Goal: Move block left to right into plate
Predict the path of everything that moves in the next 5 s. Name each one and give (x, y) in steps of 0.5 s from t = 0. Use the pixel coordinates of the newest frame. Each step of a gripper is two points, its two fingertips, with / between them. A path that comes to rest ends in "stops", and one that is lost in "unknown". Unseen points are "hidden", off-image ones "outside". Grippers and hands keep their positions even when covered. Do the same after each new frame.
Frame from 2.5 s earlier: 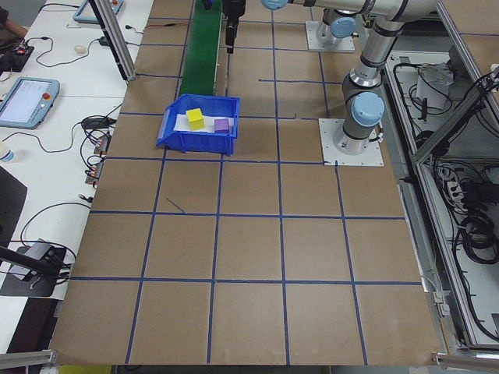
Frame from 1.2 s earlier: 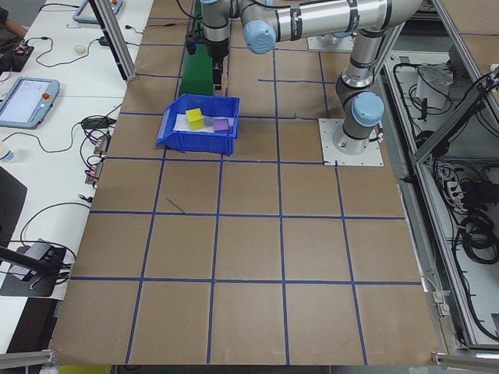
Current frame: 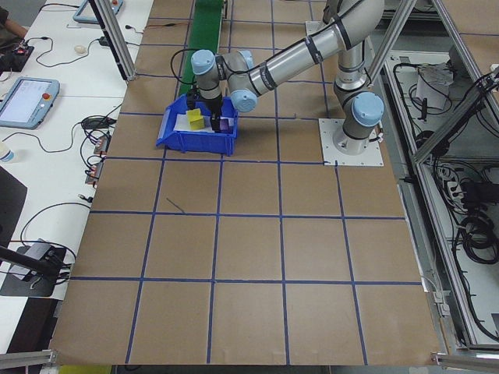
purple block: (221, 126) (216, 119) (210, 112) (205, 97) (199, 79) (198, 75) (199, 78) (198, 73) hidden hidden hidden
black two-finger gripper: (217, 132)/(218, 121) (213, 124)/(214, 114) (209, 115)/(210, 108) (204, 100)/(205, 93) (199, 82)/(199, 75) (197, 77)/(198, 70) (197, 83)/(197, 75) (190, 93)/(191, 84) (188, 107)/(189, 97) (191, 125)/(191, 114) (192, 127)/(192, 117)

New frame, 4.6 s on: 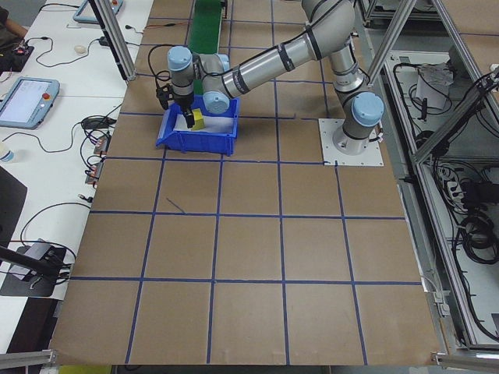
purple block: hidden hidden (200, 52) (200, 50) (201, 46) hidden hidden hidden hidden hidden (205, 21)
yellow block: (195, 119) (196, 119) (197, 119) (196, 111) (194, 95) (194, 87) (198, 84) (200, 81) (200, 78) (201, 73) (201, 69)
black two-finger gripper: (191, 127)/(191, 116) (193, 127)/(192, 117) (194, 128)/(193, 117) (193, 119)/(192, 109) (189, 102)/(189, 93) (188, 93)/(190, 85) (191, 90)/(192, 82) (193, 86)/(195, 78) (198, 77)/(200, 68) (209, 70)/(209, 61) (225, 65)/(226, 57)

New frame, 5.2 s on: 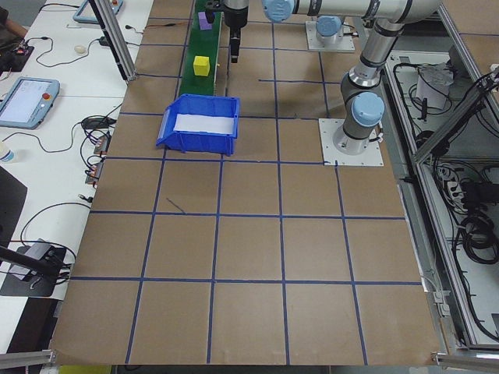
purple block: (205, 21) (205, 18) (206, 14) (206, 11) (207, 8) hidden hidden hidden hidden hidden hidden
yellow block: (201, 66) (202, 62) (203, 57) (203, 53) (203, 48) (204, 44) (205, 40) (206, 36) (206, 32) (207, 28) (207, 25)

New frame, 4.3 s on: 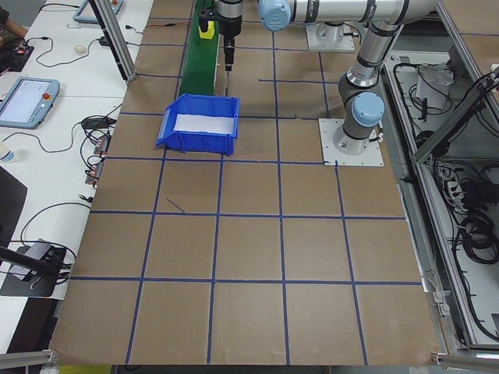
yellow block: (207, 30) (207, 26) (207, 23) (208, 19) (208, 16) (208, 12) (208, 9) hidden hidden hidden hidden

